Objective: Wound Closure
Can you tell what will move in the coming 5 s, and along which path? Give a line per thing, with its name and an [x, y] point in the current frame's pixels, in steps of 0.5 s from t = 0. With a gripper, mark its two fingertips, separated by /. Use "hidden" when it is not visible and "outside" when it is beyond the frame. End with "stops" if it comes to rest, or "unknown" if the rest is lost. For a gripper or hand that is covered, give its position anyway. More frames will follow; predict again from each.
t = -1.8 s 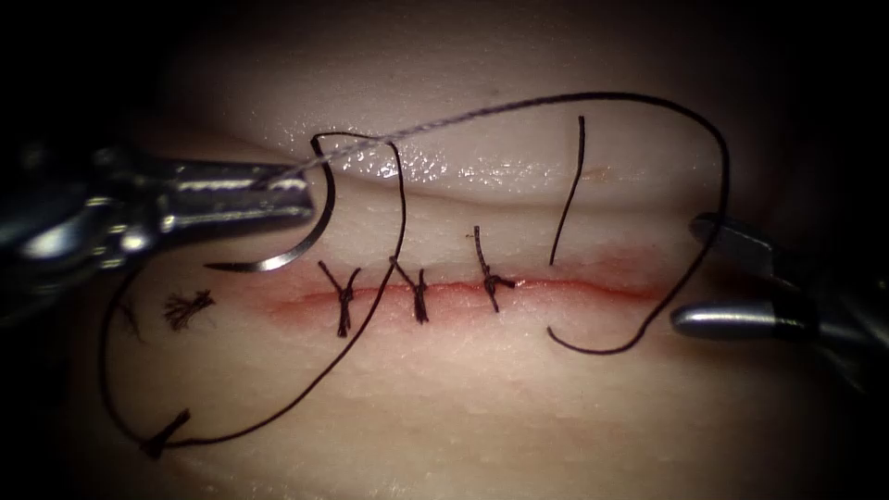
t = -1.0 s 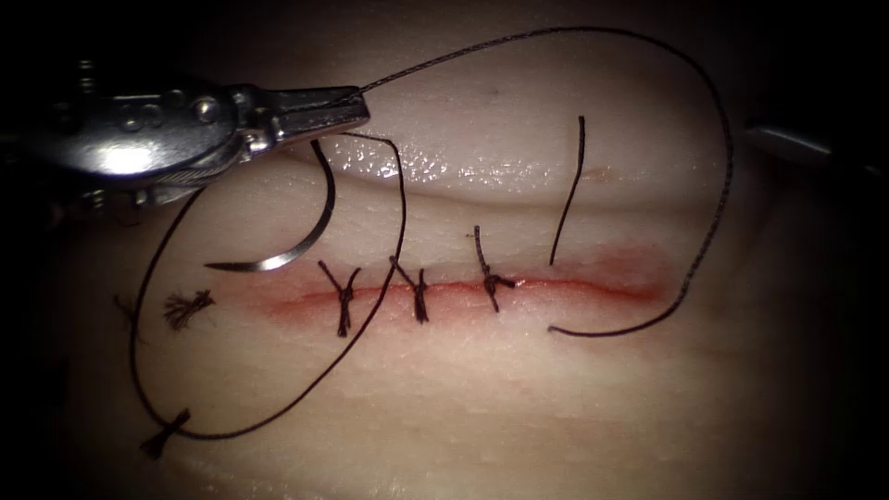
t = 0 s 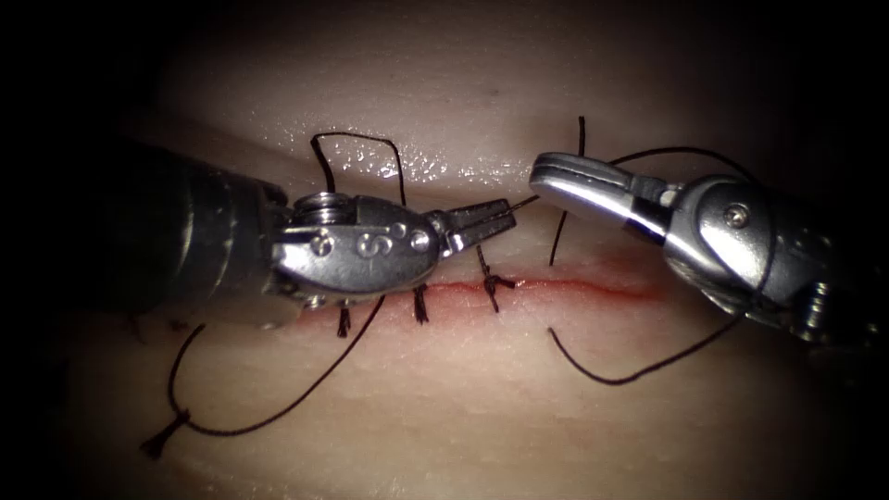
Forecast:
black suture thread: [461, 281] [455, 283] [449, 282] [438, 267] [406, 247] [408, 247] [410, 245] [413, 246] [408, 249] [399, 241] [394, 192]
left gripper: [508, 207]/[514, 219] [498, 225]/[502, 240] [501, 230]/[505, 245] [546, 185]/[549, 201] [536, 178]/[534, 192] [527, 250]/[527, 264] [539, 296]/[539, 311] [552, 284]/[552, 299] [545, 256]/[545, 272] [524, 207]/[524, 223] [478, 42]/[476, 53]
right gripper: [538, 161]/[532, 181] [498, 194]/[495, 211] [466, 219]/[464, 253] [465, 219]/[458, 331] [475, 239]/[466, 351] [518, 195]/[497, 299] [556, 163]/[519, 244] [588, 134]/[535, 192] [582, 136]/[545, 168] [558, 165]/[551, 172] [564, 214]/[557, 222]

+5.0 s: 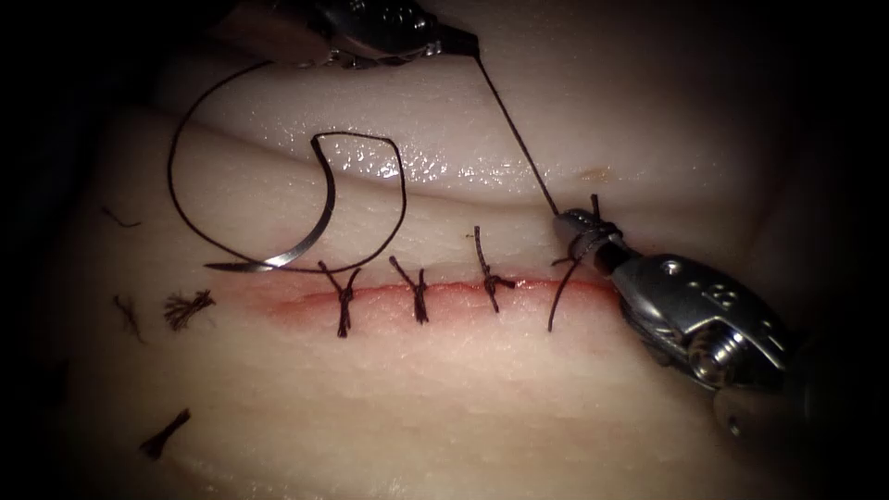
black suture thread: [394, 192] [415, 171] [414, 175] [407, 185] [408, 187] [414, 193] [420, 198] [422, 212] [437, 257] [452, 266] [455, 262]
left gripper: [478, 42]/[476, 53] outside outside outside outside outside outside outside [480, 111]/[483, 128] [490, 173]/[493, 189] [526, 202]/[529, 217]
right gripper: [564, 214]/[557, 222] [550, 300]/[543, 308] [538, 347]/[530, 356] [527, 384]/[518, 394] [540, 390]/[531, 400] [566, 391]/[537, 433] [592, 392]/[542, 465] [629, 339]/[584, 419] [611, 255]/[604, 272] [574, 238]/[567, 256] [577, 171]/[574, 188]

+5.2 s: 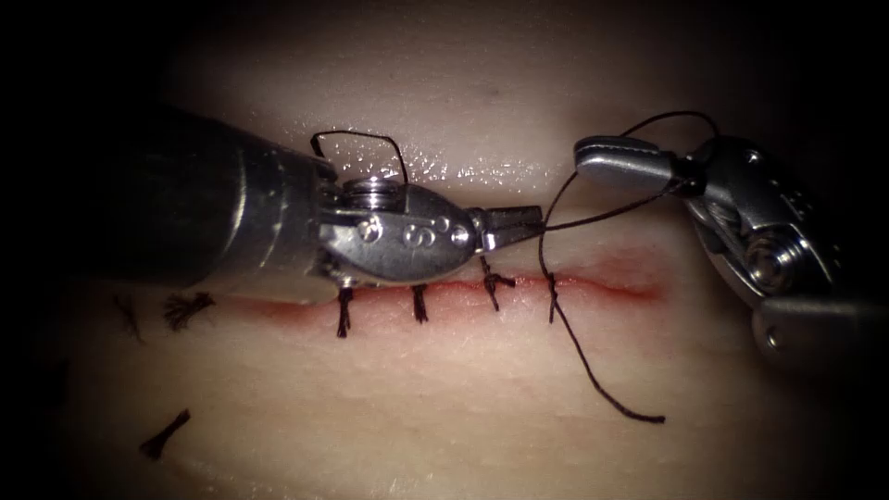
black suture thread: [456, 261] [453, 265] [451, 268] [448, 271] [446, 276] [443, 281] [443, 281] [443, 271] [412, 270] [366, 296] [364, 314]
left gripper: [540, 214]/[543, 228] [547, 184]/[549, 198] [553, 176]/[554, 189] [545, 177]/[546, 191] [537, 177]/[539, 191] [535, 180]/[537, 194] [533, 189]/[534, 203] [518, 226]/[520, 240] [498, 332]/[500, 347] [495, 424]/[497, 439] outside
right gripper: [578, 144]/[576, 161] [576, 243]/[581, 259] [562, 304]/[595, 339] [553, 327]/[618, 378] [549, 359]/[622, 410] [543, 392]/[618, 437] [549, 406]/[594, 433] [556, 389]/[569, 402] [552, 327]/[563, 340] [547, 260]/[556, 273] [553, 227]/[559, 241]

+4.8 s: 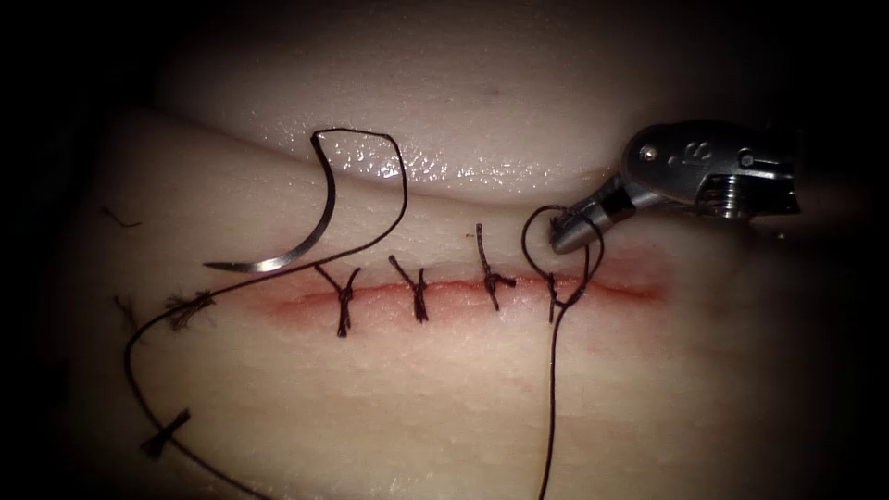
black suture thread: [364, 314] [364, 314] [397, 314] [404, 315] [409, 317] [404, 317] [437, 319] [478, 258] [469, 206] [465, 211] [465, 236]
left gripper: outside outside outside outside outside outside outside [692, 225]/[693, 254] [624, 98]/[623, 121] [581, 79]/[580, 96] [569, 155]/[568, 170]
right gripper: [551, 236]/[558, 250] [554, 212]/[560, 226] [545, 203]/[550, 215] [535, 221]/[541, 233] [532, 220]/[537, 240] [552, 145]/[557, 204] [598, 124]/[600, 196] [604, 137]/[611, 214] [572, 195]/[572, 227] [564, 221]/[561, 239] [567, 175]/[562, 193]

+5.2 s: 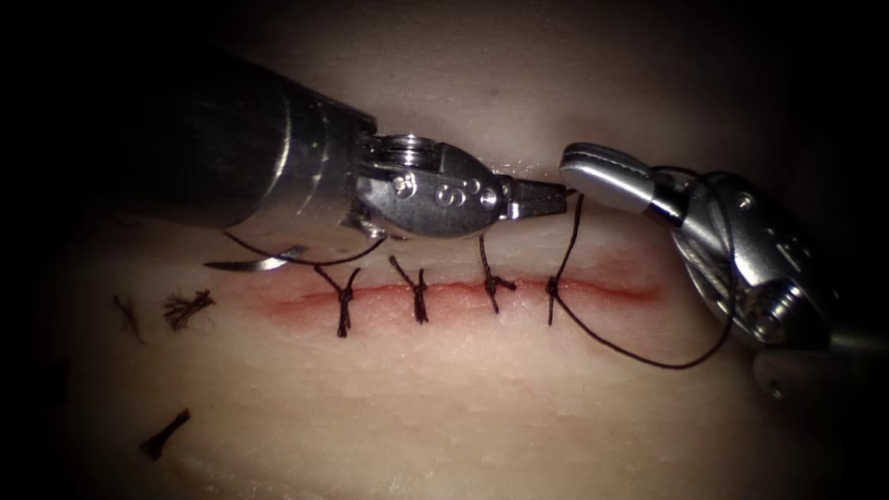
black suture thread: [465, 247] [460, 226] [450, 224] [440, 226] [430, 227] [420, 227] [410, 226] [397, 203] [403, 169] [394, 174] [385, 179]
left gripper: [565, 192]/[565, 206] [573, 246]/[573, 261] [575, 260]/[575, 276] [574, 264]/[574, 280] [574, 269]/[574, 284] [542, 228]/[542, 243] [503, 176]/[503, 190] [485, 76]/[482, 87] outside outside outside
right gripper: [568, 150]/[563, 168] [597, 106]/[556, 159] [601, 117]/[551, 165] [600, 142]/[548, 176] [598, 167]/[544, 187] [584, 169]/[550, 181] [567, 165]/[558, 172] [569, 201]/[561, 210] [556, 275]/[547, 285] [552, 307]/[543, 316] [549, 339]/[539, 348]

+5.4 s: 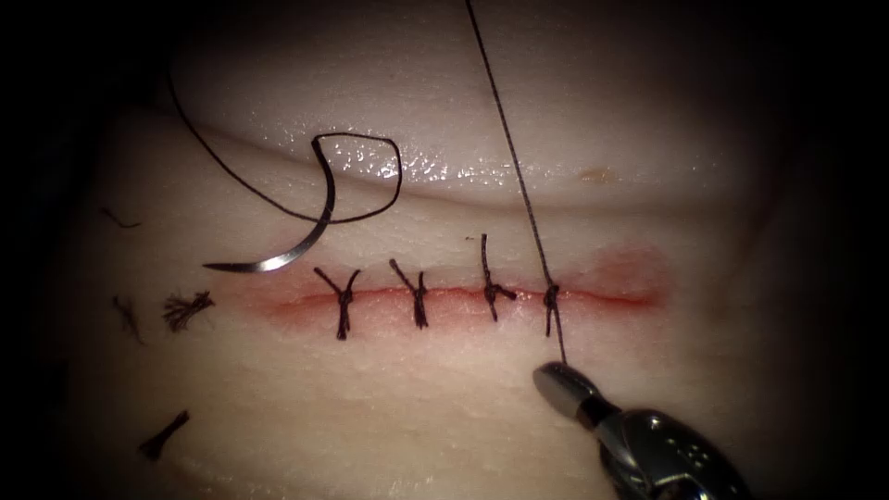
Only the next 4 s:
black suture thread: [378, 183] [375, 192] [378, 194] [388, 202] [385, 204] [382, 206] [378, 206] [378, 206] [364, 226]
right gripper: [546, 365]/[536, 374] [549, 391]/[539, 401] [557, 387]/[539, 406] [581, 349]/[528, 406] [583, 284]/[536, 340] [585, 219]/[543, 274] [563, 203]/[517, 260] [525, 182]/[475, 235] [498, 189]/[472, 215]

